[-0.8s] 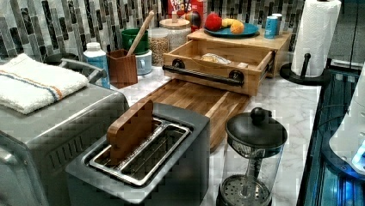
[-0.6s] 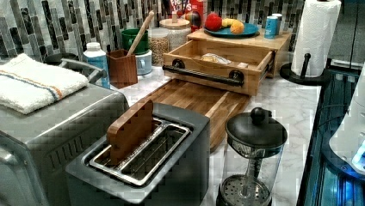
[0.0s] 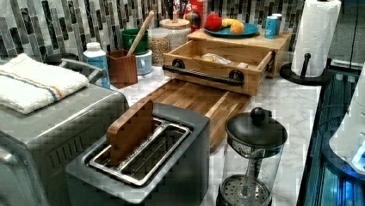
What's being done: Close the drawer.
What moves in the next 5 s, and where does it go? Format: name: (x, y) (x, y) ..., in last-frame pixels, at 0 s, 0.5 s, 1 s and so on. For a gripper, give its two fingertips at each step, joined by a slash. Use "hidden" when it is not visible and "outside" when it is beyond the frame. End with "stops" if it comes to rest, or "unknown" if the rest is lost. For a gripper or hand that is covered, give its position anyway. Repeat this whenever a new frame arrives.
wooden drawer with black handle: (217, 65) (217, 65) (217, 65) (217, 65) (217, 65) (217, 65) (218, 65) (219, 64) (224, 60) (230, 55) (236, 51)
black robot gripper: (171, 19)/(181, 18) (173, 33)/(191, 29) (174, 50)/(186, 46) (176, 66)/(182, 63) (177, 83)/(180, 81) (185, 87)/(188, 86) (192, 88)/(194, 86) (197, 83)/(199, 82) (203, 77)/(205, 76) (209, 70)/(211, 69) (216, 63)/(218, 62)

